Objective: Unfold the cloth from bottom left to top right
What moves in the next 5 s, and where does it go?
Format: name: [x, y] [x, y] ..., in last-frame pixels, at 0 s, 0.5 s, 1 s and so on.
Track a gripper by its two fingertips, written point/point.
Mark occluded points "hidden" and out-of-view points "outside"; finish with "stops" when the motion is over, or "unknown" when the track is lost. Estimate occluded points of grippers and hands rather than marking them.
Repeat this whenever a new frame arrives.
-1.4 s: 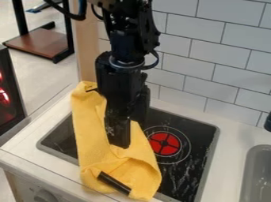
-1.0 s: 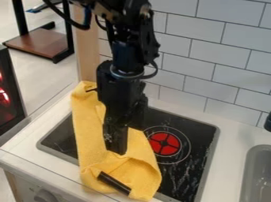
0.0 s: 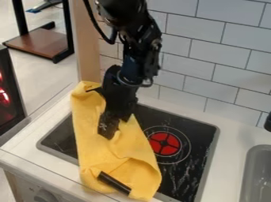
yellow cloth: [113, 146] [113, 146] [112, 145] [113, 146] [118, 147] [126, 147] [135, 148] [140, 148] [143, 148] stops
black robot gripper: [105, 137]/[124, 120] [103, 137]/[118, 124] [107, 134]/[112, 129] [109, 136]/[114, 131] [122, 137]/[127, 132] [150, 136]/[154, 132] [177, 136]/[181, 132] [195, 142]/[199, 137] [201, 152]/[206, 146] [205, 158]/[218, 144] [208, 156]/[227, 138]

